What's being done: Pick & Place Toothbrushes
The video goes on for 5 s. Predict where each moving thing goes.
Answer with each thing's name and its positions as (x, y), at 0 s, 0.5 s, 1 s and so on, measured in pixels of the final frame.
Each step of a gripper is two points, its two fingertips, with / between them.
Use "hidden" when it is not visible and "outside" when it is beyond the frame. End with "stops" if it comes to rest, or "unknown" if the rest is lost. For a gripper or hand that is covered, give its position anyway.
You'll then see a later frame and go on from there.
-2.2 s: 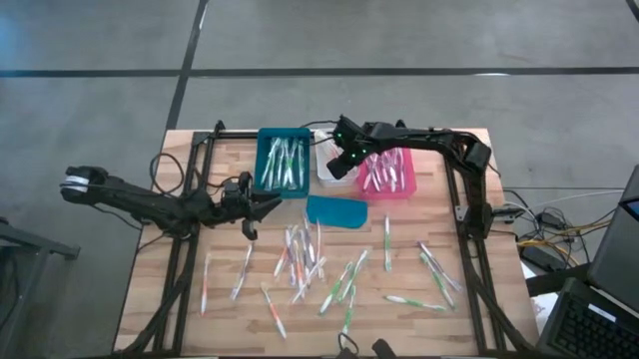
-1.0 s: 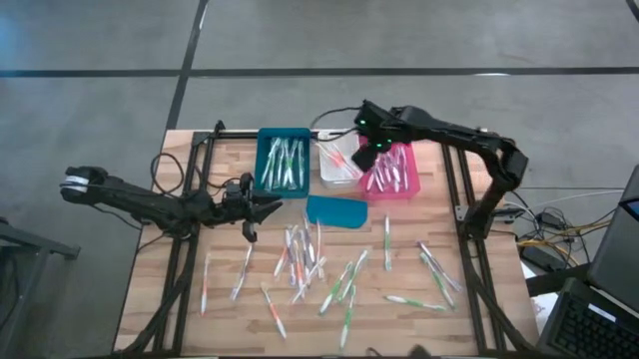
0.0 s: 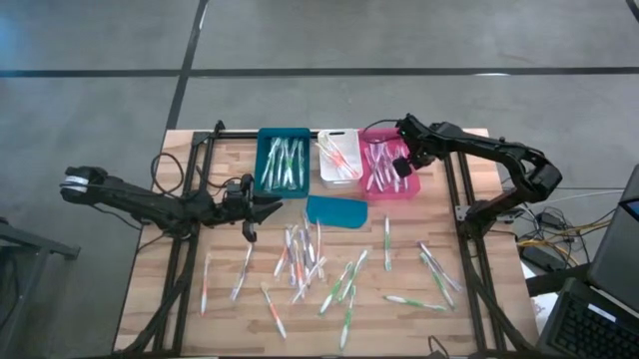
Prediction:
robot's left gripper: (282, 197)/(283, 203) (282, 198)/(283, 203) (283, 198)/(283, 204) (283, 198)/(283, 204) (286, 199)/(288, 205) (274, 220)/(276, 225) (288, 237)/(290, 243) (310, 247)/(313, 253) (334, 289)/(335, 295) (331, 293)/(333, 302) (326, 286)/(332, 297)
robot's right gripper: (415, 164)/(415, 163) (409, 163)/(410, 163) (407, 166)/(407, 166) (406, 164)/(406, 164) (416, 146)/(416, 146) (407, 154)/(407, 154) (394, 177)/(394, 177) (390, 194)/(390, 194) stops

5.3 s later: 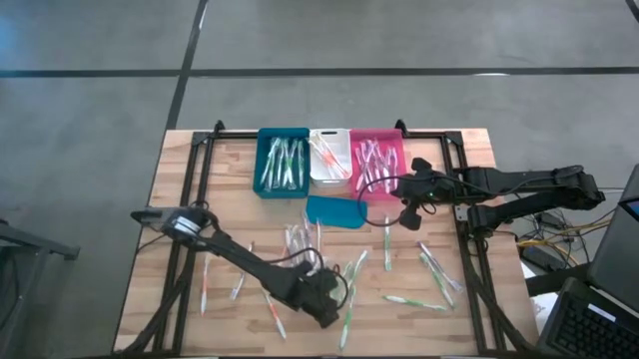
green wrapped toothbrush: (335, 288) (335, 286) (341, 277) (329, 232) (307, 168) (288, 132) (279, 135) (277, 151) (278, 161) stops
green wrapped toothbrush: (353, 275) (354, 276) (359, 281) (363, 284) stops
robot's left gripper: (326, 289)/(332, 300) (327, 291)/(332, 300) (334, 288)/(335, 289) (316, 232)/(317, 233) (296, 178)/(297, 179) (278, 138)/(280, 139) (274, 143)/(276, 144) (272, 159)/(274, 159) (272, 166)/(273, 166) (272, 166)/(278, 166) (271, 184)/(278, 187)

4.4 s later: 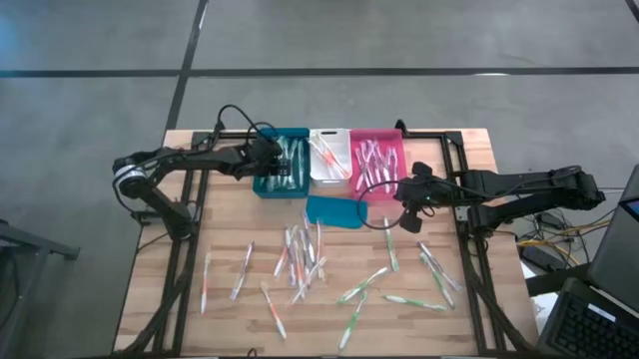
robot's left gripper: (271, 166)/(276, 166) (270, 177)/(278, 179) (272, 228)/(278, 233) (229, 259)/(237, 263) (210, 258)/(219, 261) (198, 263)/(207, 267) (200, 260)/(209, 264) (200, 267)/(209, 271) (204, 269)/(212, 274) (216, 269)/(224, 275) (216, 271)/(224, 277)

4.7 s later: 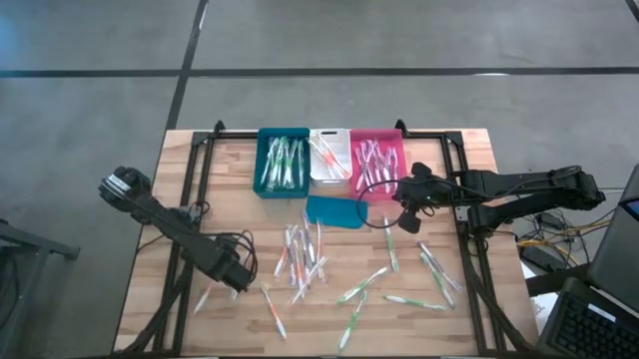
orange wrapped toothbrush: (212, 285) (212, 286) (213, 287) (220, 282) (250, 257) (280, 232) (320, 209) (341, 205) (346, 201) (346, 197) (344, 183)
robot's left gripper: (211, 266)/(220, 271) (214, 271)/(222, 276) (217, 275)/(222, 278) (224, 271)/(224, 271) (259, 242)/(259, 242) (289, 198)/(289, 198) (328, 195)/(328, 195) (343, 196)/(343, 196) (344, 198)/(344, 198) (344, 197)/(344, 199) (302, 175)/(308, 187)
robot's right gripper: (392, 199)/(392, 198) (392, 199)/(393, 199) (392, 199)/(392, 199) (392, 199)/(392, 199) (392, 199)/(392, 199) (387, 199)/(387, 199) (365, 206)/(365, 205) (351, 212)/(351, 201) (337, 209)/(338, 197) (338, 204)/(338, 203) (345, 188)/(345, 187)

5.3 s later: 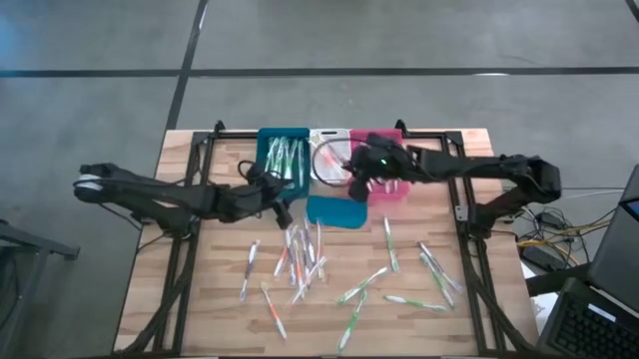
orange wrapped toothbrush: (340, 162) (331, 154) (326, 151) stops
robot's left gripper: (294, 179)/(301, 191) (295, 185)/(301, 196) (291, 189)/(297, 201) (291, 191)/(296, 203) (291, 191)/(296, 204) (289, 194)/(294, 207) (289, 195)/(293, 208) (287, 201)/(291, 213) (282, 211)/(287, 223) (263, 237)/(270, 247) (248, 244)/(242, 255)
robot's right gripper: (342, 167)/(343, 166) (337, 154)/(337, 153) (330, 157)/(330, 156) (334, 161)/(335, 160) (332, 161)/(336, 158) (346, 166)/(351, 160) (368, 192)/(369, 191) (373, 210)/(373, 209) (372, 215)/(372, 215) (375, 213)/(375, 212) (375, 208)/(375, 207)

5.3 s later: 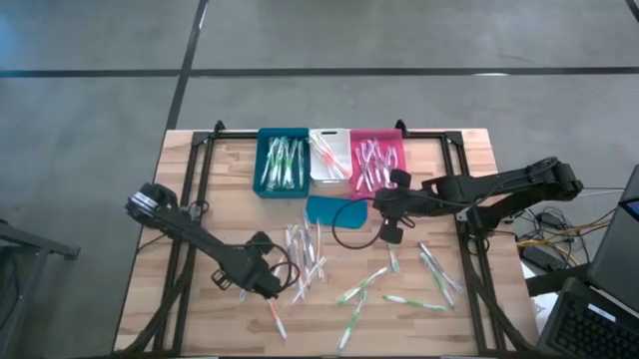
purple wrapped toothbrush: (249, 270) (249, 271) (249, 271) (250, 271) (259, 272) (301, 264) (333, 241) (337, 226) stops
robot's left gripper: (248, 252)/(238, 260) (258, 262)/(245, 266) (254, 261)/(241, 263) (251, 264)/(250, 265) (259, 270)/(259, 270) (298, 254)/(298, 254) (337, 237)/(337, 237) (340, 234)/(340, 234) (343, 228)/(343, 228) stops
robot's right gripper: (374, 206)/(374, 206) (375, 207)/(375, 207) (375, 207)/(375, 207) (375, 207)/(375, 207) (375, 207)/(375, 207) (378, 213)/(378, 212) (371, 230)/(371, 229) (358, 231)/(359, 229) (353, 236)/(355, 223) (347, 231)/(349, 217) (341, 229)/(342, 222)

